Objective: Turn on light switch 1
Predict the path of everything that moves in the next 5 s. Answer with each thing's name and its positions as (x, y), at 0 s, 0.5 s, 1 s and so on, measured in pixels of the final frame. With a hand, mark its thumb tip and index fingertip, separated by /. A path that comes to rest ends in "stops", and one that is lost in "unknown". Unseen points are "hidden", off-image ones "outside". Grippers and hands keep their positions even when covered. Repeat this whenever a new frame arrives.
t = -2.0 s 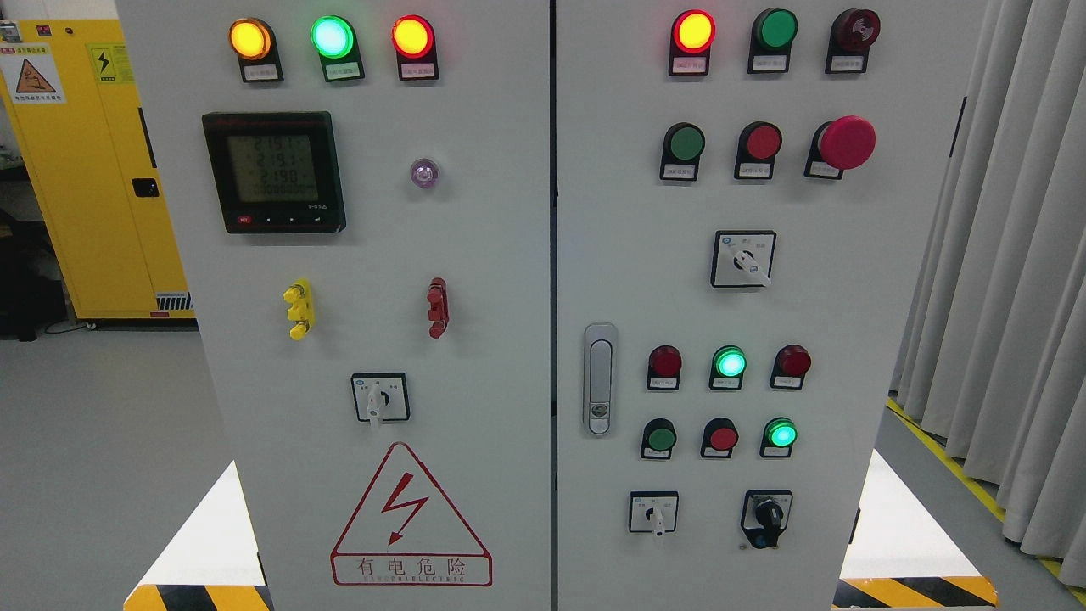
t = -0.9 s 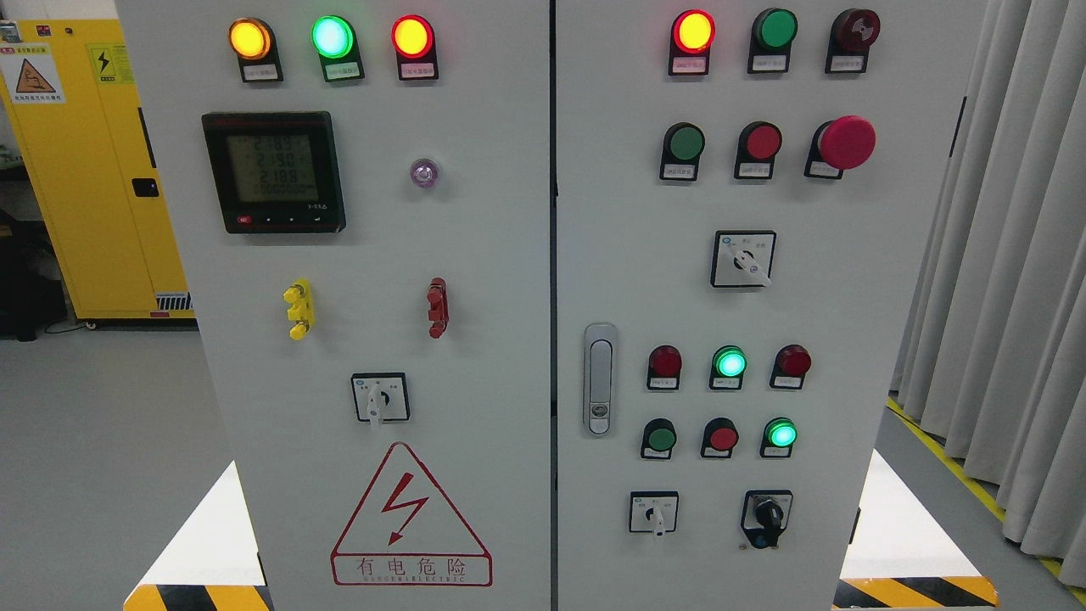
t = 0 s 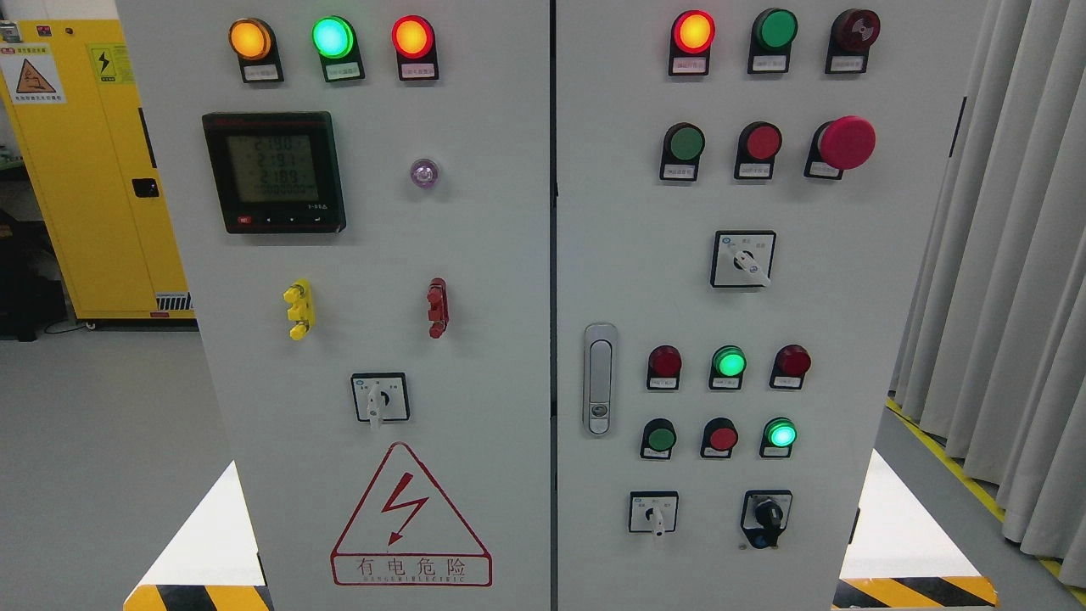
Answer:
grey robot hand: outside outside outside outside (344, 608)/(321, 606) (355, 569)/(329, 571) (367, 520)/(340, 528) (376, 481)/(347, 492) (379, 456)/(350, 468) (380, 438)/(351, 451) (382, 430)/(352, 443)

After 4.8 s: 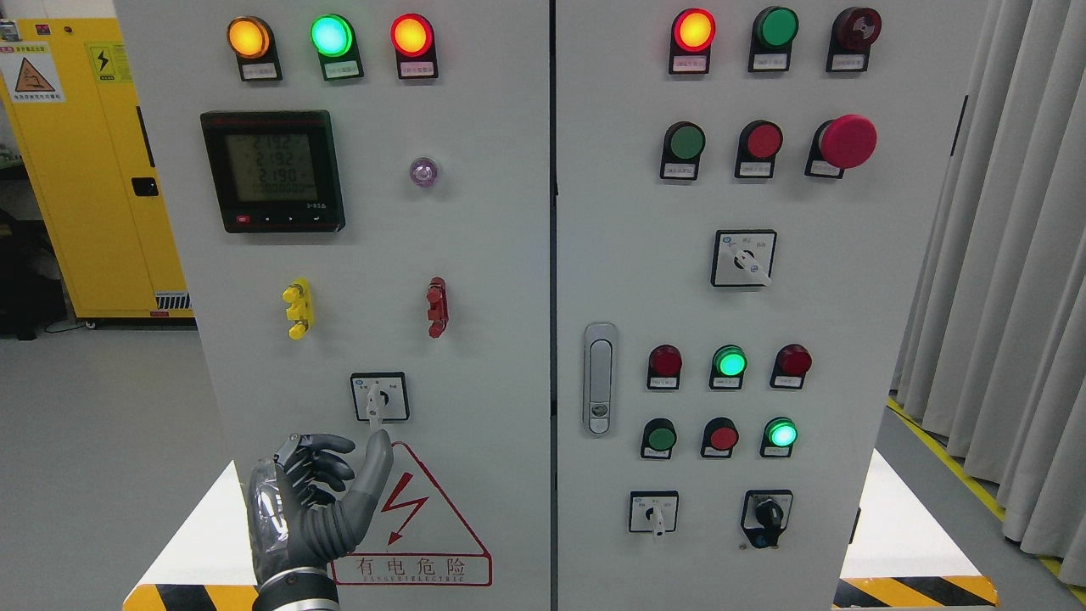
grey robot hand: (382, 433)/(351, 446) (383, 424)/(353, 438) (386, 418)/(357, 432) (388, 413)/(359, 428) (389, 409)/(362, 426) (389, 406)/(363, 424) (390, 404)/(364, 423) stops

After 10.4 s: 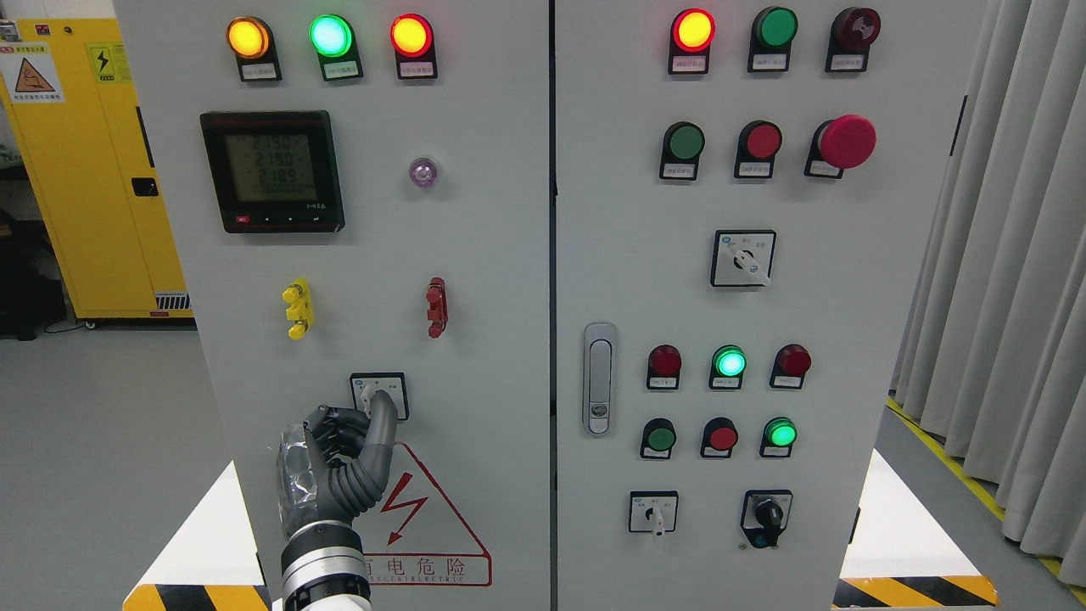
grey robot hand: (380, 394)/(368, 421) (380, 394)/(370, 423) (378, 395)/(370, 419) (378, 395)/(368, 418) (380, 395)/(368, 421) (391, 394)/(375, 424) (399, 397)/(380, 426) (388, 448)/(369, 474) (367, 531)/(348, 552) outside outside

